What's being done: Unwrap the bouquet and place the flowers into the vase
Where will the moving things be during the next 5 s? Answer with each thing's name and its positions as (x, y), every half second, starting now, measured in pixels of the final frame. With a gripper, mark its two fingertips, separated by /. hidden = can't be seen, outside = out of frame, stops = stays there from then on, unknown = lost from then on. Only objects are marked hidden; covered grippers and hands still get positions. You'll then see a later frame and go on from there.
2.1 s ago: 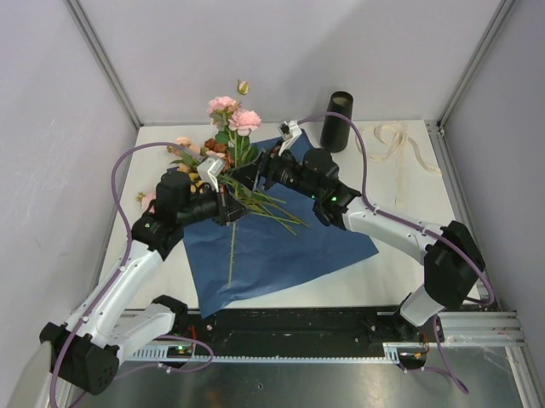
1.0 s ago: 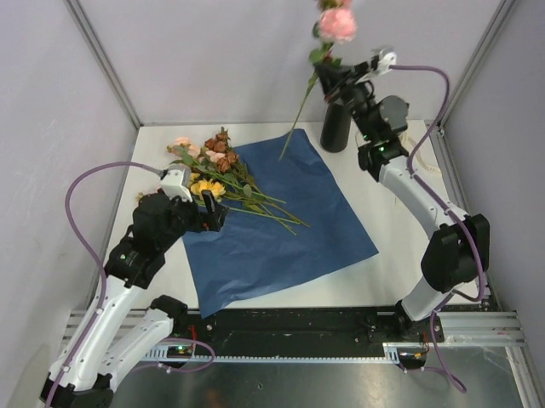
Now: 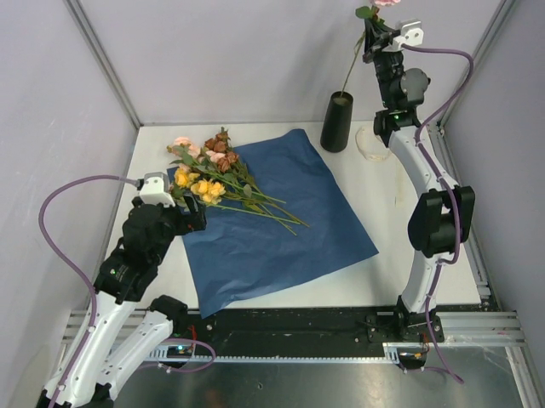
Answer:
pink rose stem with pale bud: (366, 24) (363, 55) (369, 64) (376, 65) (373, 61) stops
peach rose stem: (217, 170) (217, 170) (217, 170) (217, 170) (217, 170) (218, 169) (221, 165) (224, 161) (224, 151) (219, 131) (221, 124)
robot's left gripper: (172, 207)/(203, 204) (172, 207)/(203, 204) (171, 207)/(203, 204) (168, 207)/(200, 204) (166, 207)/(198, 203) (166, 207)/(198, 203) (166, 207)/(198, 203) (167, 207)/(199, 203) (179, 208)/(209, 204) (214, 197)/(235, 191) (240, 173)/(250, 171)
robot's right gripper: (370, 16)/(370, 16) (356, 70)/(358, 70) (345, 95)/(362, 93) (295, 139)/(311, 135) (265, 194)/(275, 189) (263, 198)/(271, 193) (266, 198)/(269, 196) (266, 198)/(266, 198) (261, 179)/(261, 179) (266, 189)/(266, 189) (264, 206)/(264, 206)

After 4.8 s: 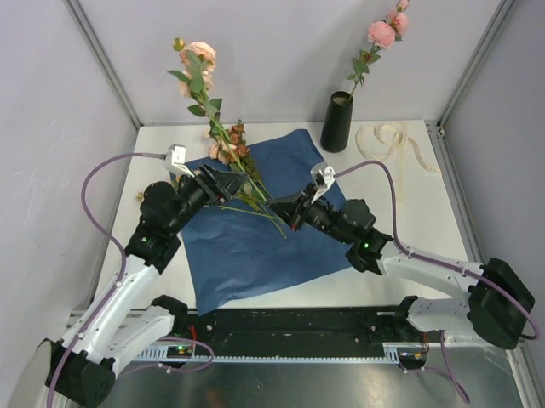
peach rose stem: (218, 126) (226, 121) (243, 153) (249, 152) (269, 138) (353, 64) (369, 49) (365, 51) (355, 60) (335, 80) (320, 90)
robot's left gripper: (232, 177)/(246, 174) (252, 175)/(252, 175) (254, 203)/(254, 203) (255, 213)/(255, 213) (240, 209)/(258, 218) (208, 206)/(235, 213) (193, 205)/(222, 209) (191, 205)/(220, 209) (190, 205)/(220, 209) (187, 205)/(217, 208) (185, 205)/(216, 207)
robot's right gripper: (267, 201)/(267, 201) (260, 213)/(261, 212) (256, 180)/(271, 167) (236, 176)/(250, 169) (244, 165)/(244, 165) (312, 89)/(312, 89) (367, 19)/(367, 19) (358, 38)/(358, 38) (343, 65)/(343, 65) (333, 94)/(348, 93) (323, 105)/(346, 104)

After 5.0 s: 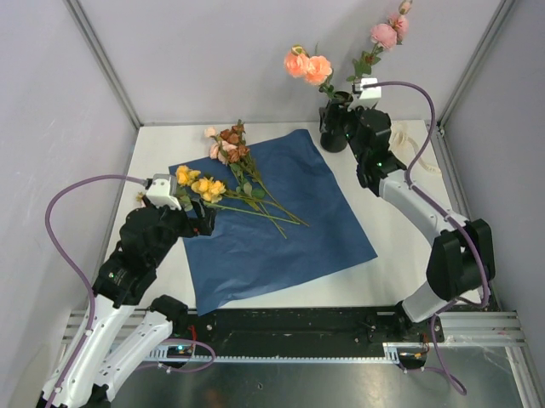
yellow flower stem: (232, 196) (232, 196) (232, 196) (232, 196) (232, 196) (234, 193) (235, 184) (235, 175) (237, 167) (232, 157) (242, 161)
robot's left gripper: (185, 205)/(215, 207) (178, 205)/(210, 205) (184, 209)/(214, 206) (188, 214)/(218, 213) (189, 214)/(218, 213) (189, 214)/(218, 213) (190, 215)/(218, 213) (203, 214)/(228, 209) (227, 185)/(245, 181) (250, 179)/(256, 178) (258, 192)/(258, 192)
robot's right gripper: (322, 108)/(346, 107) (307, 149)/(329, 146) (265, 204)/(274, 199) (262, 208)/(274, 200) (264, 209)/(273, 202) (268, 208)/(272, 206) (268, 202)/(268, 202) (261, 188)/(261, 188) (269, 200)/(269, 200) (262, 206)/(262, 206) (268, 204)/(274, 197)

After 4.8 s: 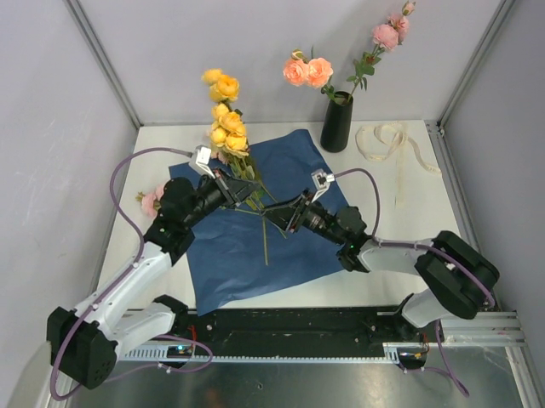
yellow flower stem: (238, 155) (250, 172) (254, 178) (258, 179) (282, 151) (358, 75) (381, 34) (370, 37) (358, 49) (349, 63) (348, 71)
robot's left gripper: (258, 183)/(258, 183) (259, 207)/(259, 207) (261, 216)/(261, 216) (260, 219)/(260, 219) (244, 215)/(262, 224) (217, 211)/(241, 219) (207, 208)/(233, 215) stops
robot's right gripper: (261, 209)/(264, 206) (269, 199)/(279, 188) (245, 192)/(256, 183) (239, 193)/(243, 190) (259, 171)/(259, 171) (344, 87)/(344, 87) (376, 33)/(376, 33) (370, 24)/(370, 24) (355, 50)/(355, 50) (337, 76)/(354, 73) (338, 100)/(363, 98)

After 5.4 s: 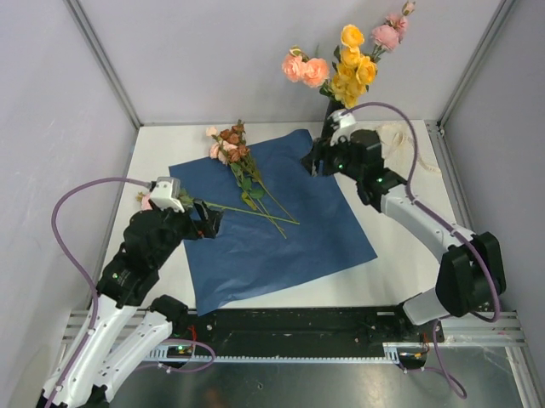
yellow flower stem: (350, 81) (363, 87) stops
long pink rose stem with bud: (209, 207) (209, 207) (209, 207) (209, 207) (207, 201) (199, 185) (222, 186) (251, 200) (259, 206) (269, 192) (339, 119)
blue wrapping paper: (267, 217) (267, 217) (267, 217) (267, 217) (267, 217) (267, 217) (267, 217) (267, 217) (267, 217) (267, 217) (276, 188)
small blush flower stem: (242, 178) (242, 178) (242, 178) (242, 178) (242, 178) (242, 178) (242, 178) (242, 178) (242, 178) (242, 178) (245, 167)
robot's left gripper: (193, 208)/(222, 210) (198, 216)/(216, 201) (205, 211)/(213, 199) (208, 206)/(214, 196) (211, 207)/(213, 203) (204, 184)/(204, 184) (225, 189)/(225, 189) (257, 215)/(257, 215) (260, 222)/(260, 222) (256, 220)/(266, 225) (230, 217)/(253, 227)
robot's right gripper: (301, 160)/(316, 155) (281, 206)/(291, 202) (293, 206)/(304, 199) (295, 207)/(306, 199) (296, 206)/(307, 199) (294, 204)/(305, 197) (284, 198)/(296, 193) (265, 199)/(275, 195) (256, 204)/(261, 202) (257, 200)/(257, 200) (326, 131)/(326, 131)

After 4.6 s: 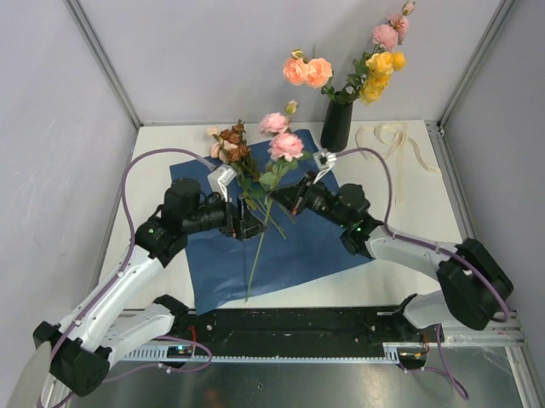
long pink rose stem with bud: (272, 187) (361, 96) (370, 67) (365, 57) (359, 47) (353, 47) (349, 62) (348, 70) (343, 74) stops
blue wrapping paper: (267, 217) (278, 179) (278, 179) (277, 188) (275, 197) (274, 202) stops
rust-brown flower stem: (250, 168) (252, 155) stops
small blush flower stem: (242, 178) (246, 163) stops
robot's left gripper: (251, 218)/(267, 226) (221, 216)/(246, 226) (208, 216)/(236, 222) (201, 214)/(229, 219) (197, 213)/(226, 217) (196, 213)/(226, 217) (195, 213)/(225, 217) (194, 213)/(224, 217) (189, 212)/(219, 215) stops
robot's right gripper: (267, 190)/(267, 190) (343, 112)/(343, 112) (354, 90)/(354, 90) (369, 52)/(369, 52) (354, 30)/(354, 30) (349, 41)/(349, 41) (337, 66)/(349, 64) (329, 96)/(351, 93) (284, 173)/(293, 169) (269, 185)/(275, 182) (262, 185)/(268, 183)

